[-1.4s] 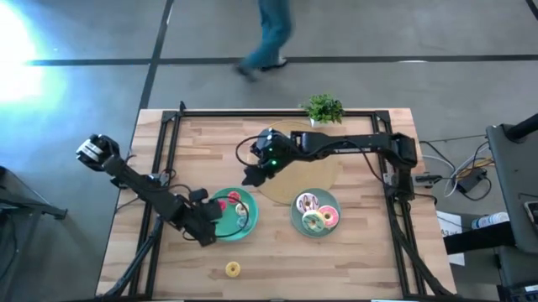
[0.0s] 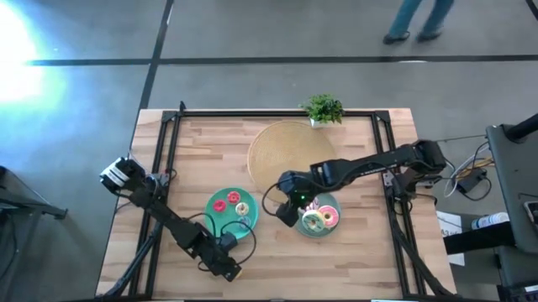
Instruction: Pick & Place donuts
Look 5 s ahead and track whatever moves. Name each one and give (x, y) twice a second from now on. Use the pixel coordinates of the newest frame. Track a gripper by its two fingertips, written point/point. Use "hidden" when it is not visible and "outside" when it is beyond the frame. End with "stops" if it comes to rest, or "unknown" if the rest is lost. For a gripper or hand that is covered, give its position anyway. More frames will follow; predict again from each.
small yellow donut: (235, 270) (232, 268) (223, 225) stops
robot's left gripper: (230, 268)/(234, 272) (232, 265)/(232, 265) (222, 225)/(222, 225) (219, 224)/(223, 226) (222, 220)/(226, 224) (249, 207)/(250, 212) (230, 183)/(230, 187) (217, 183)/(216, 188) (214, 178)/(214, 182) (213, 184)/(212, 189) (213, 177)/(213, 181)
robot's right gripper: (279, 218)/(285, 209) (279, 218)/(286, 209) (279, 218)/(285, 210) (276, 220)/(283, 211) (280, 219)/(285, 209) (285, 227)/(284, 216) (315, 203)/(311, 194) (332, 202)/(328, 193) (333, 210)/(331, 201) stops

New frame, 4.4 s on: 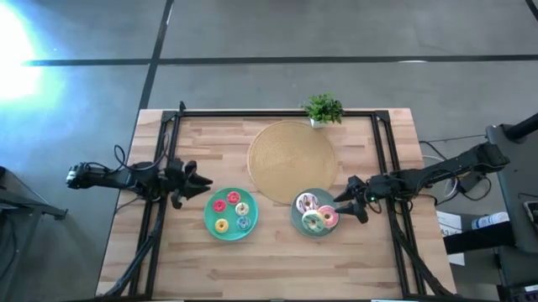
robot's left gripper: (213, 184)/(212, 189) (213, 177)/(213, 182) stops
robot's right gripper: (335, 211)/(334, 202) (335, 211)/(334, 202) (335, 211)/(334, 202) (335, 211)/(334, 202) (335, 211)/(334, 202) (335, 211)/(334, 202) (335, 211)/(334, 202) (334, 205)/(331, 194) (338, 187)/(337, 175) stops

